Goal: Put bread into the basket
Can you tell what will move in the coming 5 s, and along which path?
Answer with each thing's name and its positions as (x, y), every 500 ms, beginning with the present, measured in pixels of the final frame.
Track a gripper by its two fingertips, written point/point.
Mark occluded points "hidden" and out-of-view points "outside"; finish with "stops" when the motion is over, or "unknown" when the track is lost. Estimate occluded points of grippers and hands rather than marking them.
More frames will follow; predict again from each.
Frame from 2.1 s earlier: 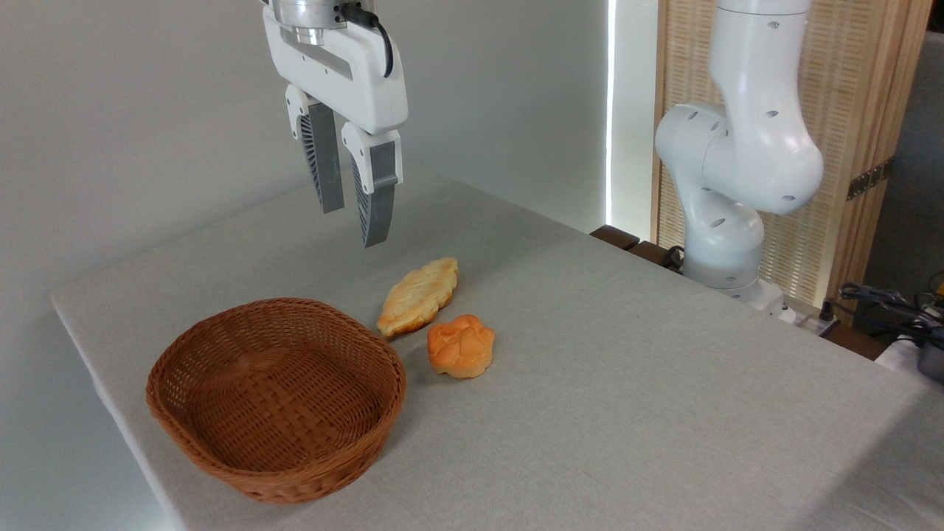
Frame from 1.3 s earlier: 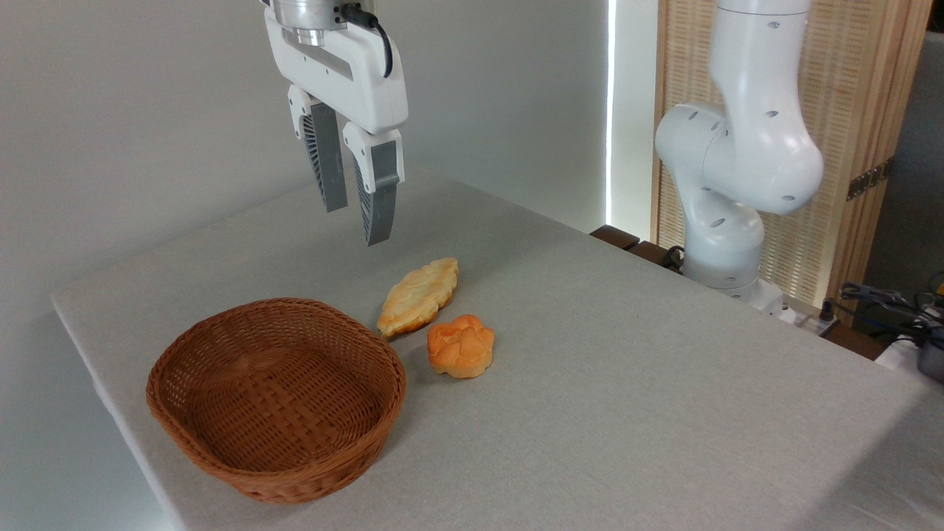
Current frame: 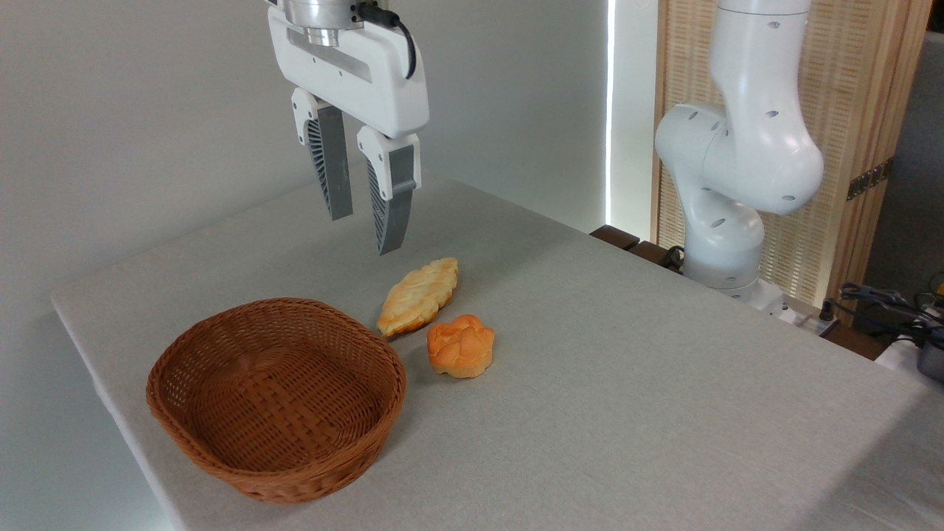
robot gripper: (342, 217)/(389, 252) (347, 218)/(395, 252) (347, 214)/(394, 248) (350, 229)/(398, 263) (350, 244)/(398, 278) (339, 250)/(386, 285) (336, 247)/(386, 283) (336, 252)/(388, 288) (340, 255)/(392, 293) (345, 258)/(396, 298) (350, 261)/(400, 303)

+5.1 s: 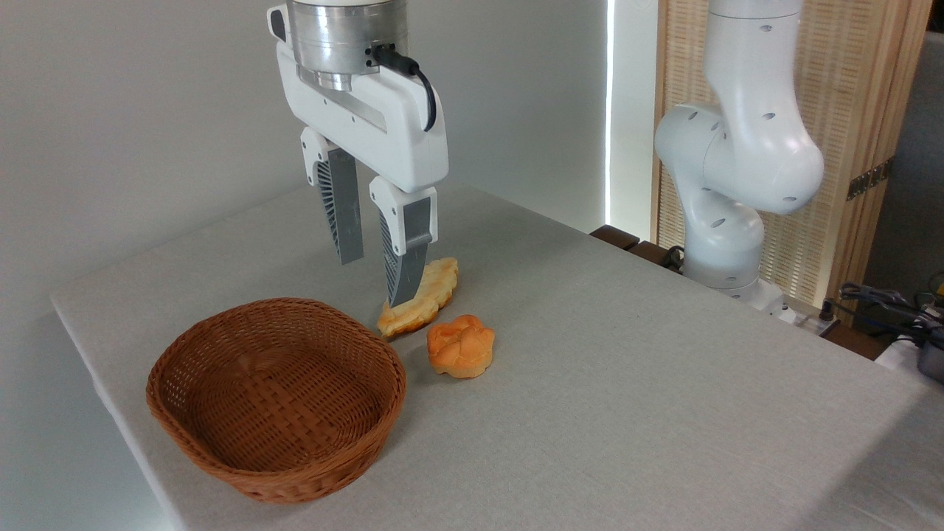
round orange bread roll: (460, 347) (460, 347) (460, 347) (460, 347) (460, 347) (459, 346) (454, 342) (449, 339) (446, 336) (428, 325) (363, 306)
robot gripper: (351, 261)/(401, 304) (360, 260)/(407, 302) (370, 254)/(416, 296) (391, 256)/(427, 296) (426, 296)/(459, 335) (441, 311)/(472, 349) (440, 326)/(465, 359) (438, 332)/(459, 360) (437, 331)/(454, 356) (419, 320)/(435, 343) (352, 296)/(370, 324)

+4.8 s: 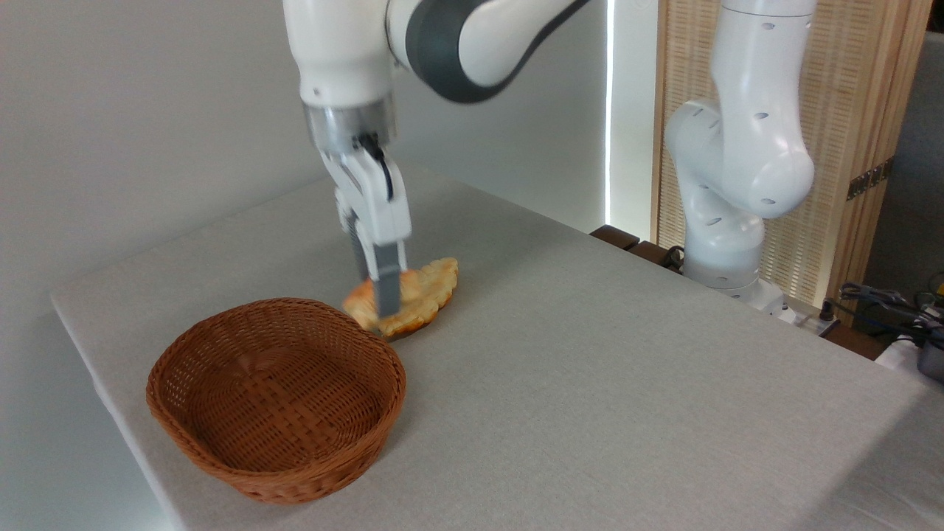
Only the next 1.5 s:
round orange bread roll: (382, 301) (333, 314) (223, 391) (225, 393)
robot gripper: (372, 289)/(389, 316) (322, 305)/(341, 338) (320, 307)/(347, 351) (351, 265)/(390, 304)

